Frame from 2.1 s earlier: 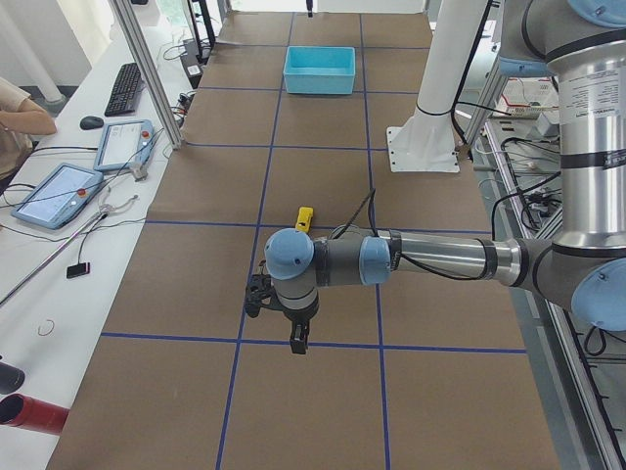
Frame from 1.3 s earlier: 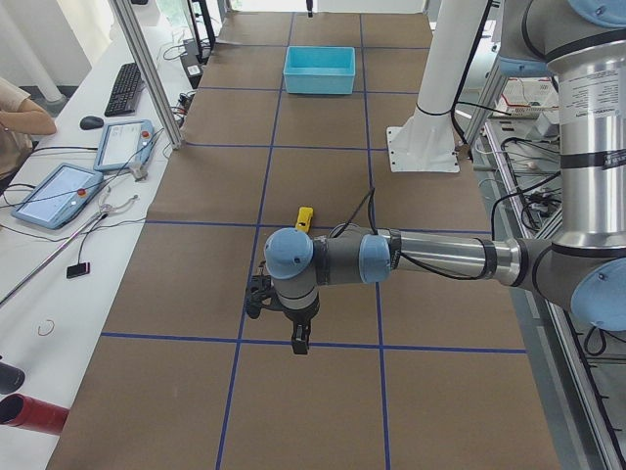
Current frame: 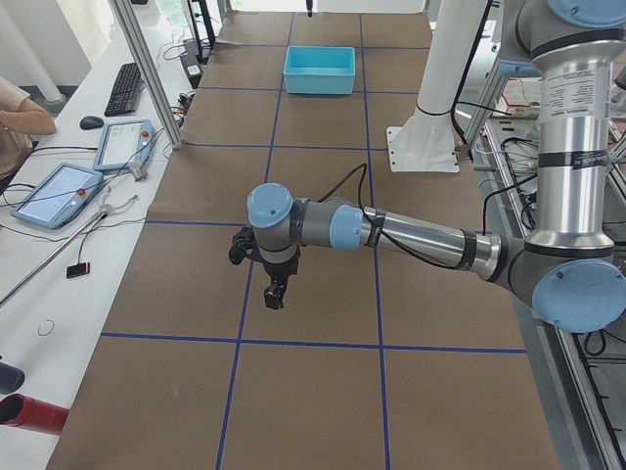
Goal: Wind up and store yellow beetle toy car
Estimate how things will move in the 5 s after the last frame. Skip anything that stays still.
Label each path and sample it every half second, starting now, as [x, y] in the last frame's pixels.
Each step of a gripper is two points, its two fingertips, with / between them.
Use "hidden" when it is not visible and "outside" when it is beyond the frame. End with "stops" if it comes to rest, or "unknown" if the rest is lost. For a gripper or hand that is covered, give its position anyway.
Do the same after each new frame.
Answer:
robot's left gripper: [280, 307]/[293, 276] [282, 235]/[303, 216] [298, 199]/[323, 188] [291, 207]/[318, 209] [289, 204]/[315, 209] [294, 202]/[319, 204] [299, 206]/[324, 208] [300, 208]/[324, 211] [298, 209]/[322, 212] stops

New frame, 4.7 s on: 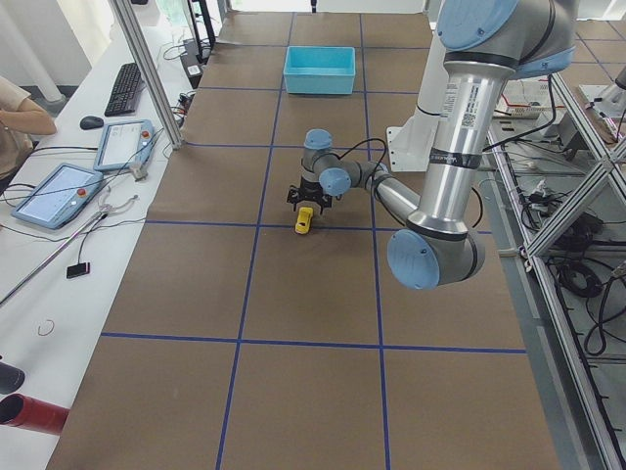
yellow beetle toy car: [304, 219] [305, 219] [305, 219] [305, 219] [307, 212] [308, 206] [309, 200] [310, 204] [310, 207] [310, 209] [311, 212]
robot's left gripper: [296, 210]/[320, 213] [295, 211]/[319, 215] [299, 214]/[313, 216] [300, 213]/[313, 214] [300, 205]/[313, 205] [302, 195]/[315, 195] [303, 195]/[316, 194] [304, 198]/[317, 197] [304, 200]/[317, 200] [304, 202]/[317, 202] [305, 205]/[317, 205]

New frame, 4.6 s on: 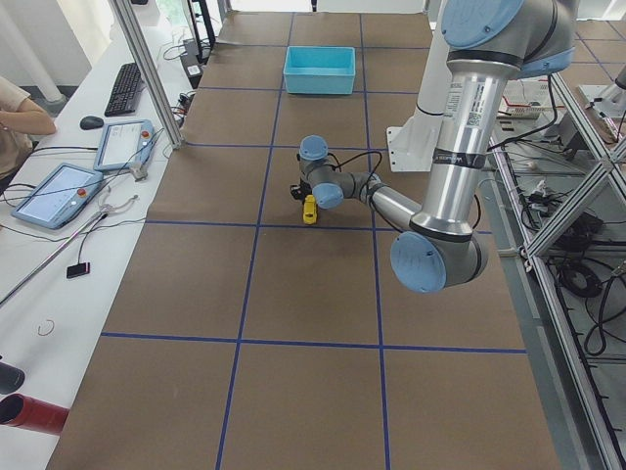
yellow beetle toy car: [310, 210] [311, 213] [312, 216] [314, 221] [316, 226] [317, 232] [318, 238] [319, 243] [320, 246] [321, 250] [321, 253]
robot's left gripper: [304, 202]/[317, 202] [305, 206]/[318, 206] [307, 211]/[320, 210] [310, 217]/[323, 216] [311, 223]/[325, 223] [313, 226]/[326, 226] [313, 230]/[327, 230] [314, 235]/[327, 235] [315, 238]/[328, 238] [315, 240]/[329, 240] [316, 244]/[330, 245]

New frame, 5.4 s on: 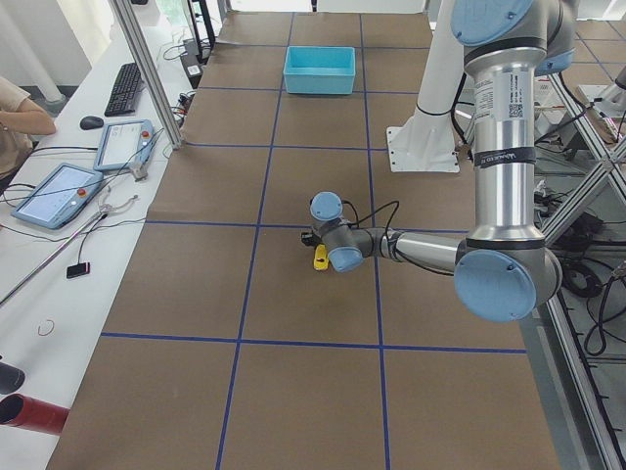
yellow beetle toy car: [322, 256] [325, 217] [328, 174] [334, 103] stops
robot's left gripper: [316, 247]/[330, 247] [307, 247]/[329, 249] [290, 259]/[318, 257] [273, 289]/[300, 276] [271, 315]/[285, 287] [275, 346]/[279, 311] [278, 351]/[276, 315] [282, 354]/[279, 317] [286, 357]/[282, 320] stops
robot's right gripper: [315, 12]/[315, 3] [315, 12]/[315, 3] [314, 12]/[315, 3] [313, 15]/[313, 6] [313, 16]/[313, 7] [305, 15]/[303, 7] [302, 26]/[294, 18] [328, 48]/[312, 43] [338, 62]/[319, 59] [343, 84]/[324, 82] [348, 93]/[329, 91]

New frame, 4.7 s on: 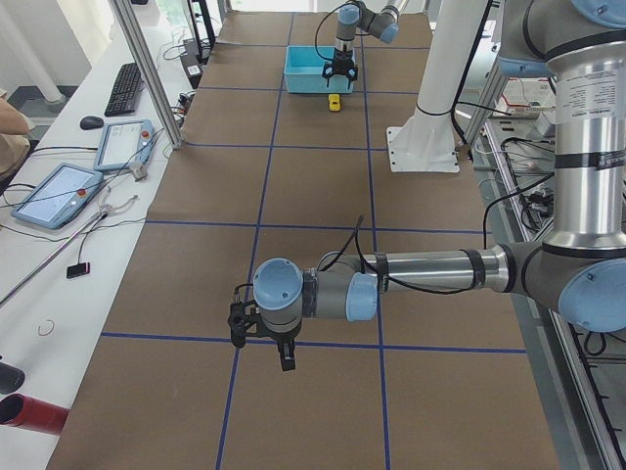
yellow beetle toy car: [335, 102] [335, 102] [335, 102] [335, 102] [335, 102] [334, 101] [329, 98] [324, 89] [319, 67] [317, 49] [318, 46]
robot's right gripper: [346, 89]/[327, 87] [346, 94]/[327, 92] [345, 96]/[326, 95] [347, 100]/[328, 99] [346, 101]/[328, 100] [342, 102]/[328, 101] [334, 100]/[325, 98] [327, 92]/[317, 91] [325, 67]/[314, 66] [320, 43]/[310, 42] [322, 46]/[313, 47]

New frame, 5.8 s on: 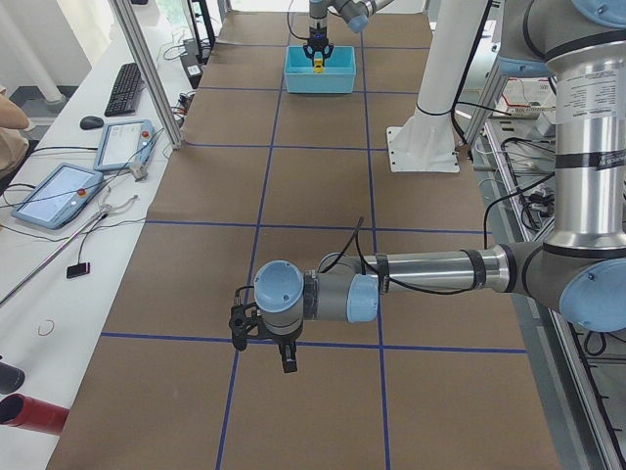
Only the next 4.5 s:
robot's right gripper: [322, 66]/[313, 66] [327, 72]/[319, 72] [331, 71]/[318, 71] [331, 60]/[313, 58] [323, 29]/[308, 22] [313, 5]/outside [312, 3]/outside [308, 8]/outside stops

